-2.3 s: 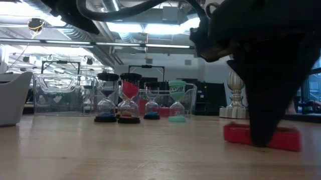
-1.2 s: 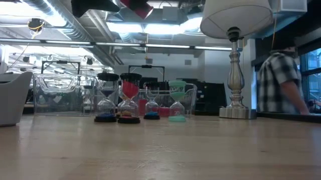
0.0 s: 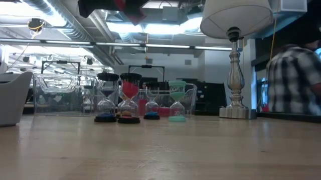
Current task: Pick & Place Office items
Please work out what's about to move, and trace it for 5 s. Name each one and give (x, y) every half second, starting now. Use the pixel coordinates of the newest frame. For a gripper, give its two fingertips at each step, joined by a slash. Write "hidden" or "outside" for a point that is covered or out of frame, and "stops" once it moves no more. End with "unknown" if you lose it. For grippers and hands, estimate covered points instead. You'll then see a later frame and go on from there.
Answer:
robot's left gripper: (124, 9)/outside (125, 4)/outside (124, 3)/outside (98, 14)/(98, 8) outside outside outside (61, 38)/(57, 30) (82, 33)/(80, 31) (88, 33)/(86, 28) (98, 35)/(98, 32)
robot's right gripper: (128, 11)/(136, 8) (129, 11)/(137, 8) (115, 6)/(128, 8) outside/(166, 7) outside/(171, 3) outside/(169, 3) outside/(169, 5) (178, 6)/(171, 8) (209, 20)/(207, 19) (233, 46)/(234, 50) (242, 61)/(247, 64)

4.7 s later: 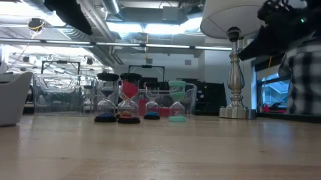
robot's left gripper: (91, 34)/(90, 30) (100, 38)/(100, 33) (100, 40)/(100, 36) (100, 40)/(99, 36) (100, 40)/(100, 36) (100, 41)/(99, 36) (100, 41)/(99, 36) (104, 44)/(97, 40) (107, 64)/(97, 62) (112, 66)/(101, 65) (115, 79)/(106, 76)
robot's right gripper: (238, 55)/(240, 59) (244, 65)/(251, 67) (244, 62)/(255, 68) (245, 70)/(249, 76) (269, 66)/(262, 79) (265, 71)/(259, 85) (265, 43)/(257, 61) (260, 39)/(253, 55) stops

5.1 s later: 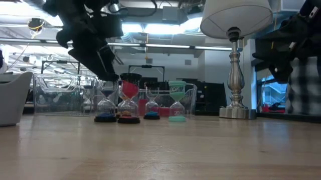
dark blue sand hourglass: (106, 98) (106, 98) (110, 78) (85, 65) (77, 87) (75, 98) stops
robot's left gripper: (115, 82)/(106, 79) (110, 87)/(106, 83) (111, 78)/(109, 74) (82, 52)/(87, 52) (76, 75)/(81, 75) (71, 87)/(78, 88) (76, 85)/(84, 87) (103, 60)/(107, 56) (122, 55)/(118, 49) (124, 78)/(122, 76) (125, 78)/(125, 76)

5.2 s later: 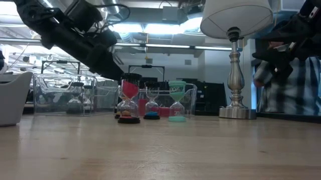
orange sand hourglass: (124, 100) (124, 100) (124, 100) (125, 94) (126, 72) (117, 82) (107, 93) (104, 98) stops
robot's left gripper: (126, 82)/(128, 80) (128, 87)/(132, 84) (127, 89)/(130, 86) (129, 86)/(131, 83) (124, 60)/(129, 59) (100, 64)/(108, 65) (100, 82)/(109, 82) (103, 89)/(112, 89) (105, 76)/(117, 77) (127, 59)/(130, 53) (134, 61)/(133, 53)

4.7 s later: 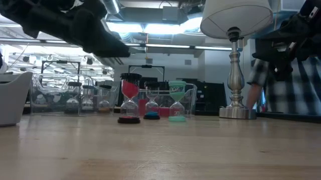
red sand hourglass: (130, 98) (130, 98) (130, 98) (130, 98) (130, 94) (127, 76) (105, 79) (88, 83) (88, 92) (91, 98) (92, 98)
robot's left gripper: (130, 55)/(129, 49) (139, 68)/(139, 61) (138, 87)/(140, 80) (138, 87)/(140, 80) (138, 86)/(140, 81) (131, 61)/(136, 56) (97, 58)/(105, 58) (90, 74)/(99, 76) (90, 83)/(100, 83) (92, 89)/(102, 88) (95, 84)/(107, 83)

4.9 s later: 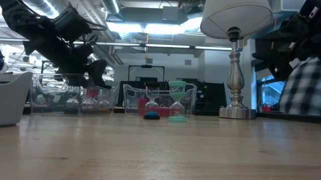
light blue sand hourglass: (152, 100) (152, 100) (152, 100) (152, 100) (152, 100) (152, 100) (143, 96) (121, 84) (99, 73) (85, 69) (82, 78)
robot's left gripper: (93, 87)/(105, 87) (104, 68)/(115, 67) (132, 63)/(139, 59) (151, 72)/(159, 73) (150, 84)/(160, 85) (151, 88)/(161, 88) (155, 88)/(160, 87) (141, 57)/(148, 55) (100, 50)/(108, 50) (85, 55)/(94, 57) (83, 65)/(93, 68)

